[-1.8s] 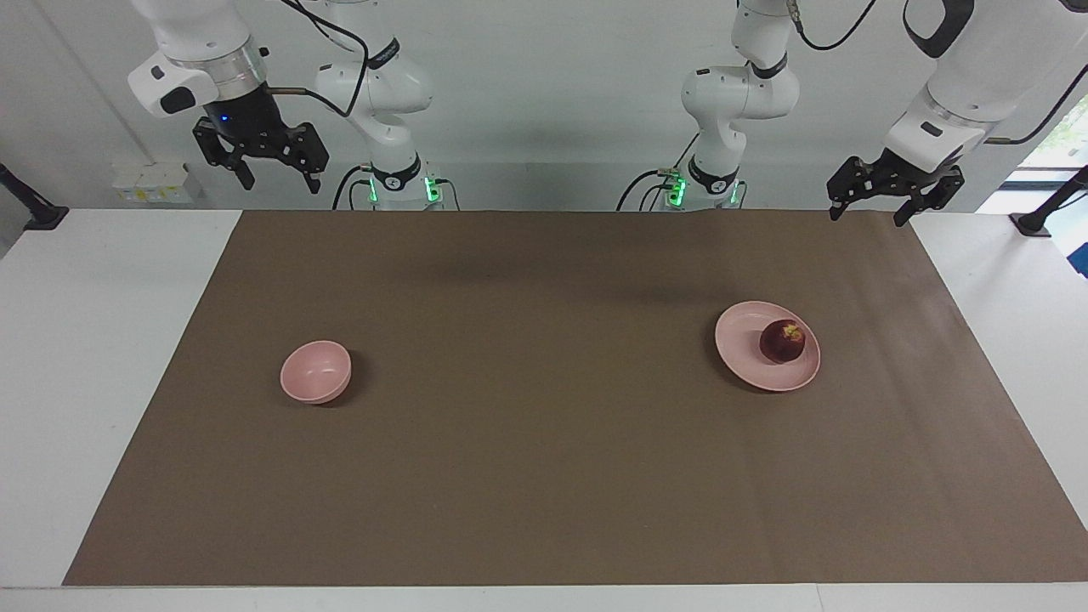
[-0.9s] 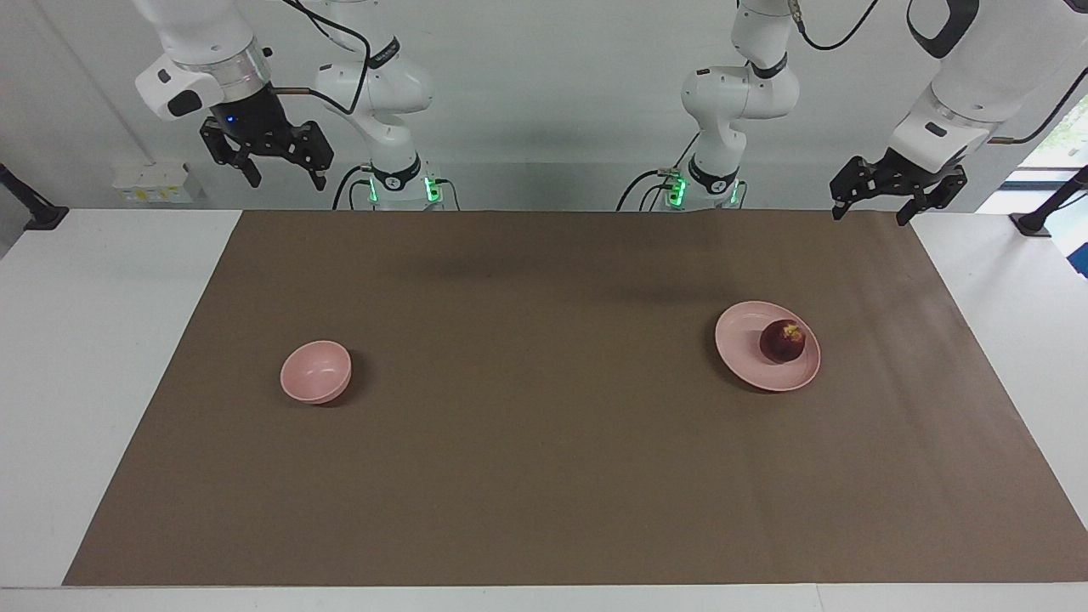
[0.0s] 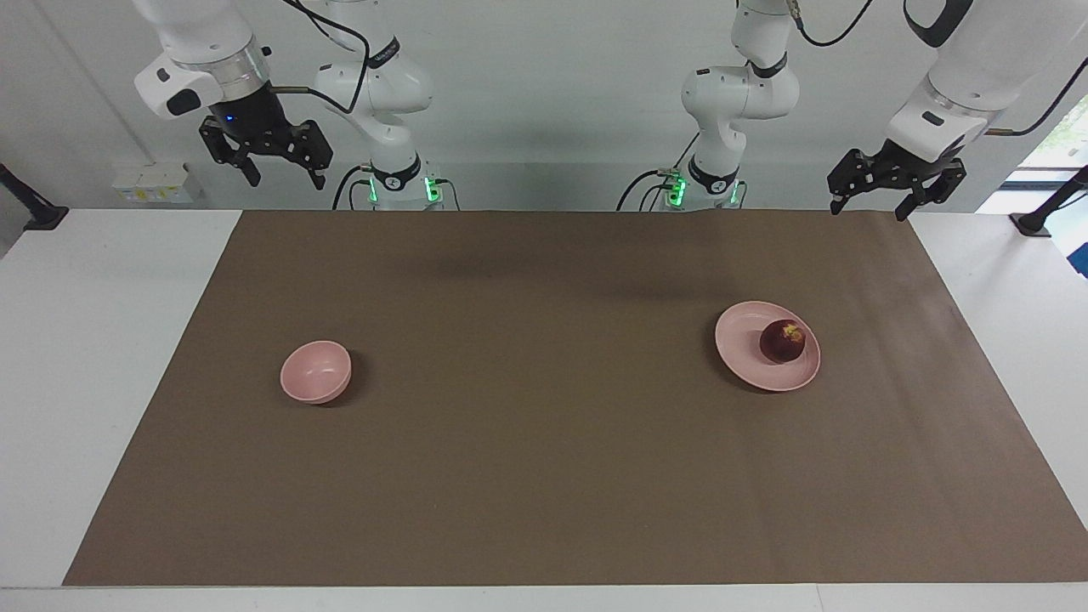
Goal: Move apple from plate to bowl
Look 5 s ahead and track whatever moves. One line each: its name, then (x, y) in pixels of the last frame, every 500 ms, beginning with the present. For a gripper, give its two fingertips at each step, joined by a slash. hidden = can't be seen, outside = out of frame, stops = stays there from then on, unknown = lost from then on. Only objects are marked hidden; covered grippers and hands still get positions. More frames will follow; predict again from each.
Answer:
red apple: (782, 340) (782, 340) (782, 340) (782, 340) (782, 340) (782, 340) (782, 340) (782, 340) (776, 340) (754, 331) (696, 317)
robot's left gripper: (838, 210)/(898, 215) (836, 208)/(896, 213) (823, 226)/(881, 232) (806, 268)/(860, 274) (789, 295)/(839, 302) (772, 326)/(819, 334) (763, 337)/(809, 345) (762, 341)/(799, 347) (759, 339)/(794, 346) (734, 331)/(770, 332) (676, 329)/(706, 320)
robot's right gripper: (258, 181)/(318, 185) (256, 181)/(317, 185) (258, 179)/(318, 183) (258, 180)/(318, 184) (257, 180)/(317, 184) (255, 180)/(315, 183) (256, 180)/(316, 183) (256, 179)/(316, 182) (258, 178)/(317, 181) (271, 177)/(328, 177) (292, 188)/(341, 176)

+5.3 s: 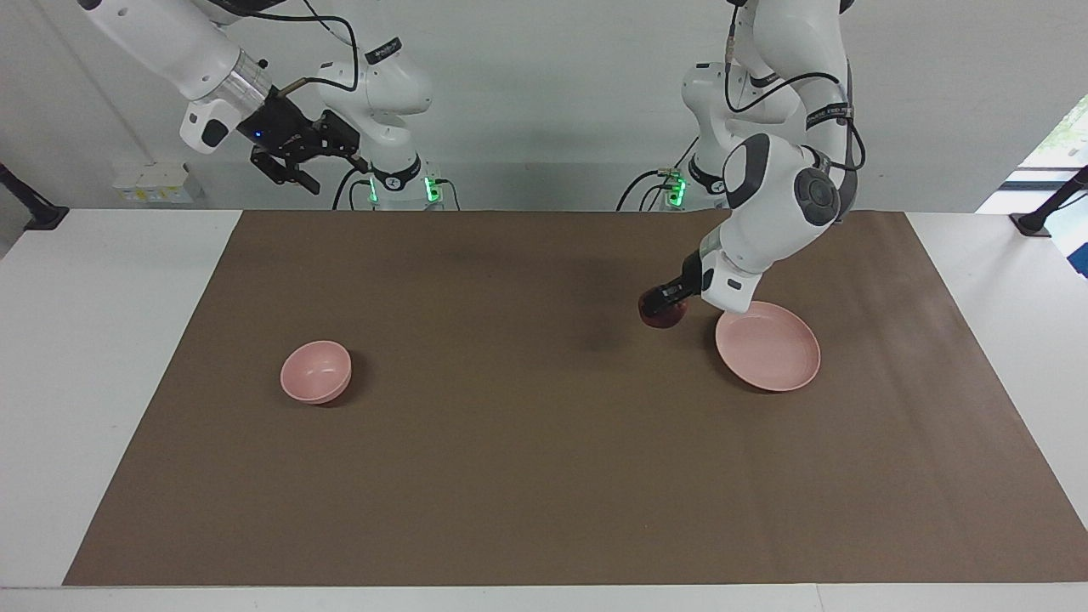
red apple: (661, 308) (596, 263) (536, 219) (484, 179) (448, 156) (426, 148) (414, 146) (409, 147) (408, 150) (399, 169) (375, 212)
robot's left gripper: (645, 312)/(671, 300) (582, 271)/(603, 255) (525, 229)/(544, 207) (470, 190)/(492, 166) (432, 160)/(457, 136) (409, 154)/(434, 133) (397, 150)/(422, 130) (394, 150)/(419, 130) (387, 163)/(418, 137) (419, 210)/(451, 188) (487, 284)/(521, 267)
robot's right gripper: (319, 189)/(363, 171) (338, 191)/(374, 169) (360, 195)/(382, 163) (390, 184)/(408, 146) (406, 181)/(425, 143) (410, 173)/(429, 137) (408, 166)/(426, 130) (412, 163)/(426, 133) (409, 165)/(424, 138) (400, 175)/(419, 152) (361, 215)/(394, 199)

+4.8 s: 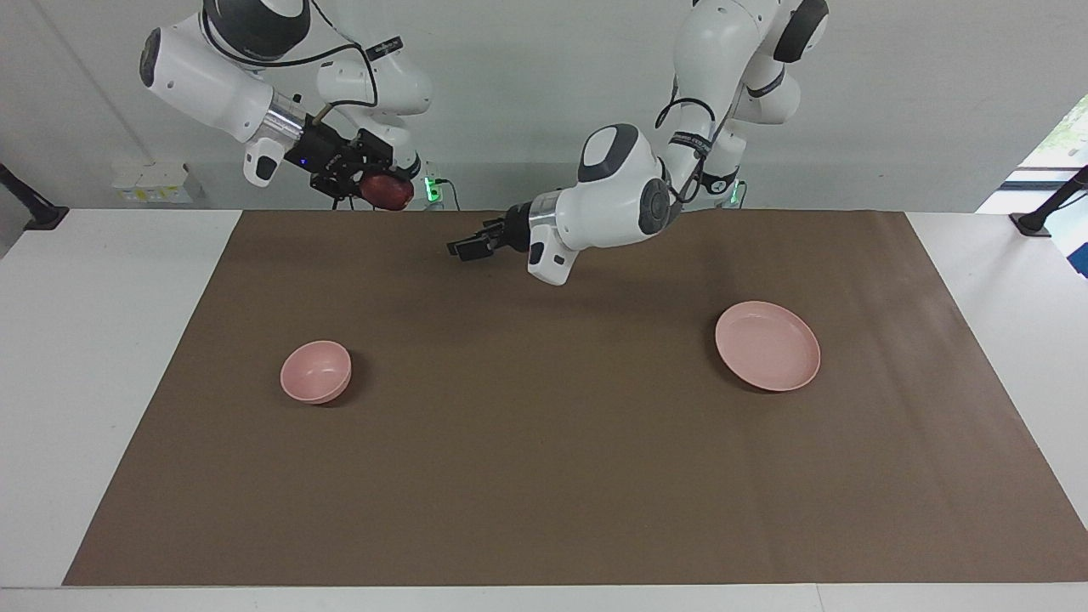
red apple: (388, 187) (358, 246) (318, 322) (313, 357) (311, 366) (311, 369) stops
robot's left gripper: (452, 250)/(484, 230) (548, 326)/(587, 313) (641, 378)/(683, 362) (760, 369)/(809, 357) (824, 334)/(881, 329) (828, 269)/(889, 264) (826, 245)/(886, 242) (821, 228)/(882, 226) (830, 226)/(892, 225) (818, 215)/(877, 215) (813, 212)/(871, 213)
robot's right gripper: (377, 199)/(404, 180) (338, 256)/(377, 243) (286, 333)/(331, 320) (285, 364)/(328, 350) (285, 372)/(327, 358) (285, 375)/(327, 362) (287, 374)/(328, 361) (282, 374)/(332, 358) (281, 350)/(334, 338) (283, 274)/(340, 262) (306, 239)/(364, 234)

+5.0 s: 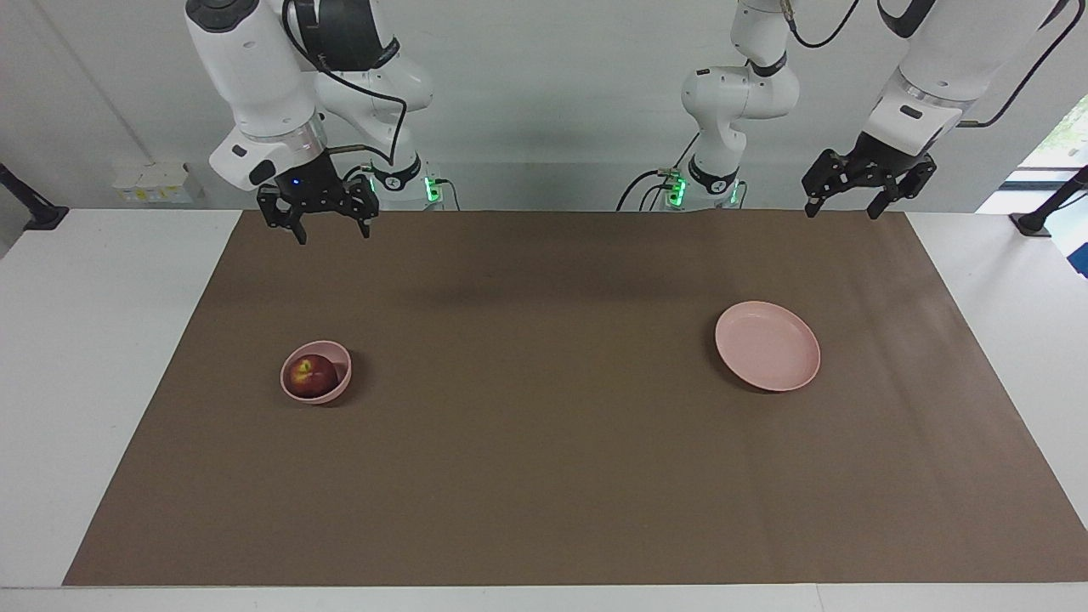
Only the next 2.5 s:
robot's right gripper: (306, 239)/(364, 234) (273, 172)/(336, 168) (269, 174)/(331, 170) (268, 175)/(331, 172) (249, 177)/(312, 174) (246, 178)/(309, 175)

